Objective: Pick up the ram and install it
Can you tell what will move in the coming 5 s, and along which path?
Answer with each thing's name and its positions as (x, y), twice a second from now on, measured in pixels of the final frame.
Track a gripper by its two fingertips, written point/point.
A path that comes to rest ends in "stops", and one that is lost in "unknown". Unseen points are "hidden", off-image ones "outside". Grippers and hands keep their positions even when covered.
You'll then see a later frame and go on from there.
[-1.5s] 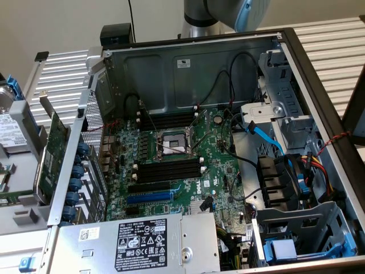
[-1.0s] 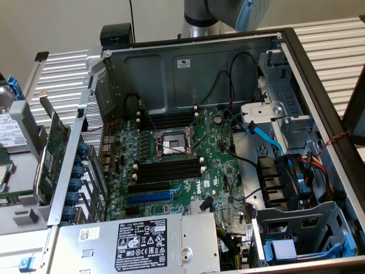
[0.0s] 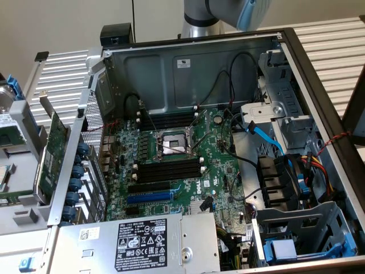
green RAM stick: (0, 139) (5, 134) (10, 130) (15, 125) (24, 122) (37, 121) (50, 120) (63, 119) (76, 119) (88, 114) (99, 108)
black robot gripper: outside outside outside outside (33, 122)/(35, 117) (47, 120)/(48, 116) (61, 119)/(62, 115) (75, 118)/(76, 114) (88, 116)/(90, 112) (100, 112)/(101, 108) (112, 105)/(113, 102)

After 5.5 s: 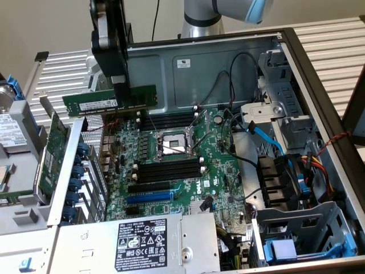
green RAM stick: (110, 101) (118, 91) (126, 81) (134, 74) (139, 72) (142, 71) (145, 72) (148, 73) (150, 75) (150, 77) (151, 78)
black robot gripper: (123, 98)/(124, 95) (130, 87)/(131, 84) (138, 77)/(138, 74) (147, 71)/(147, 67) (151, 68)/(151, 65) (153, 67)/(154, 64) (156, 68)/(157, 65) (159, 69)/(159, 66) (161, 71)/(161, 68) (161, 73)/(161, 70) (161, 75)/(161, 73)

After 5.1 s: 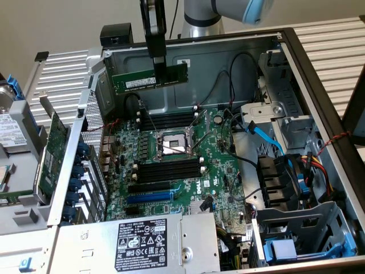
green RAM stick: (151, 79) (151, 81) (152, 83) (153, 85) (154, 87) (154, 88) (155, 90) (155, 91) (156, 92) stops
black robot gripper: (161, 76)/(161, 73) (162, 78)/(162, 75) (162, 80)/(163, 78) (163, 83)/(164, 80) (164, 84)/(164, 82) (165, 86)/(165, 83) (165, 87)/(165, 84) (166, 88)/(166, 85) (167, 90)/(167, 87) (166, 91)/(166, 88) (165, 92)/(166, 89)

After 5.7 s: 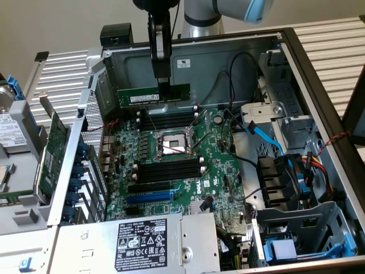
green RAM stick: (154, 96) (156, 98) (157, 101) (160, 105) (161, 109) (162, 112) (162, 115) (162, 116) (162, 119) (163, 122) (163, 126)
black robot gripper: (164, 94)/(165, 91) (166, 97)/(166, 94) (167, 99)/(168, 96) (170, 104)/(170, 101) (171, 108)/(171, 105) (171, 111)/(171, 108) (172, 113)/(172, 110) (172, 114)/(172, 111) (172, 117)/(172, 114) (172, 120)/(172, 118) (173, 124)/(173, 122)

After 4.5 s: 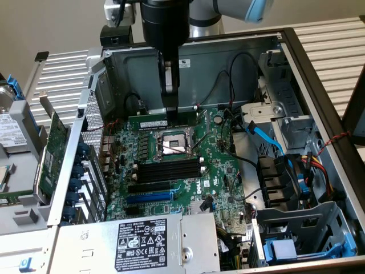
green RAM stick: (163, 122) (163, 126) (164, 130) (164, 135) (165, 139) (165, 144) (166, 146) (166, 149) (167, 152) (168, 154) (168, 156)
black robot gripper: (172, 120)/(172, 118) (173, 124)/(173, 122) (173, 129)/(173, 126) (173, 133)/(173, 130) (174, 138)/(174, 135) (175, 143)/(175, 140) (175, 145)/(175, 142) (176, 148)/(176, 145) (177, 151)/(177, 148) (177, 153)/(177, 150) (177, 155)/(177, 152)

